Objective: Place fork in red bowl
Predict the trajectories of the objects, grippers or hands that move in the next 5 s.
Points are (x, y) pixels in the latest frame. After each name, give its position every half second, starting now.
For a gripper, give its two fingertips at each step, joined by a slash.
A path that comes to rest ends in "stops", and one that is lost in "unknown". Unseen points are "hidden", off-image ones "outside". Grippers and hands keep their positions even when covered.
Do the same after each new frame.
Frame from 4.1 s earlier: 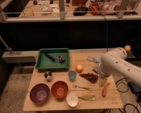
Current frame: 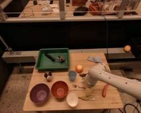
robot's right gripper: (86, 95)/(82, 81) (83, 96)/(79, 81) (83, 97)/(80, 84) (82, 88)/(81, 82) (82, 89)/(81, 81) (82, 90)/(81, 81) (82, 91)/(81, 83) (83, 91)/(81, 86) (83, 88)/(82, 87) stops

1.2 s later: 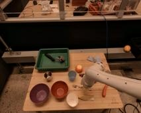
robot's right gripper: (83, 92)/(81, 84) (82, 88)/(80, 82) (82, 89)/(81, 81) (82, 90)/(81, 82) (83, 92)/(81, 84) (83, 89)/(82, 87) stops

